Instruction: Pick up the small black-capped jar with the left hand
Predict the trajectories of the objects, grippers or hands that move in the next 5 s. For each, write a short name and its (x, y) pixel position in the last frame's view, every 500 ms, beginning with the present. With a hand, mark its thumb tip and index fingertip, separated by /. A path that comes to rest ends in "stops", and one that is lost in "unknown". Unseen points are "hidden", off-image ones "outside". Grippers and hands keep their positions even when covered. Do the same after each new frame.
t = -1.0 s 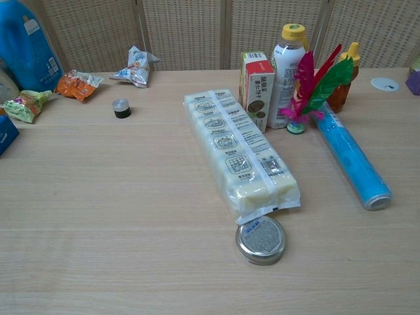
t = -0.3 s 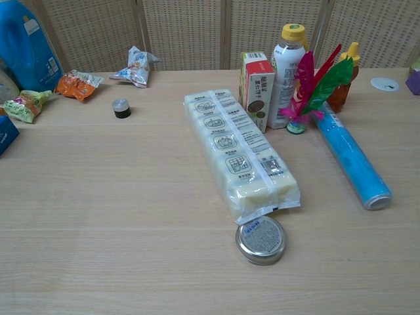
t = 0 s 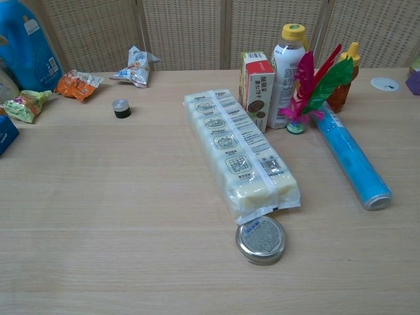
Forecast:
left hand: outside (50, 114)/(72, 58) (82, 117)/(97, 67) (96, 125)/(113, 80) (102, 131)/(118, 88) (109, 137)/(126, 94) (111, 140)/(130, 97) (114, 136)/(131, 93) (125, 140)/(140, 98) (130, 147)/(146, 105) (121, 151)/(139, 110)

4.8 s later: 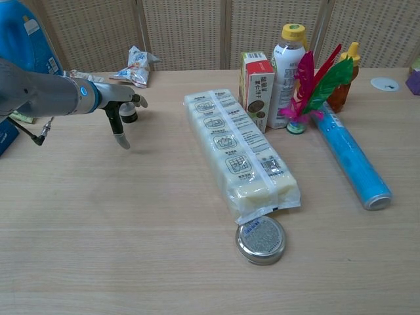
small black-capped jar: (128, 113) (112, 117) (108, 120) (106, 121) (106, 123) (99, 132) (91, 143) (87, 149) stops
left hand: (128, 148)/(146, 106) (112, 155)/(131, 114) (102, 145)/(121, 105) (95, 141)/(114, 102) (98, 149)/(118, 110) (98, 159)/(118, 127) (84, 147)/(106, 113) (70, 136)/(96, 96) (73, 150)/(100, 109) (81, 157)/(98, 127) (86, 159)/(93, 138)

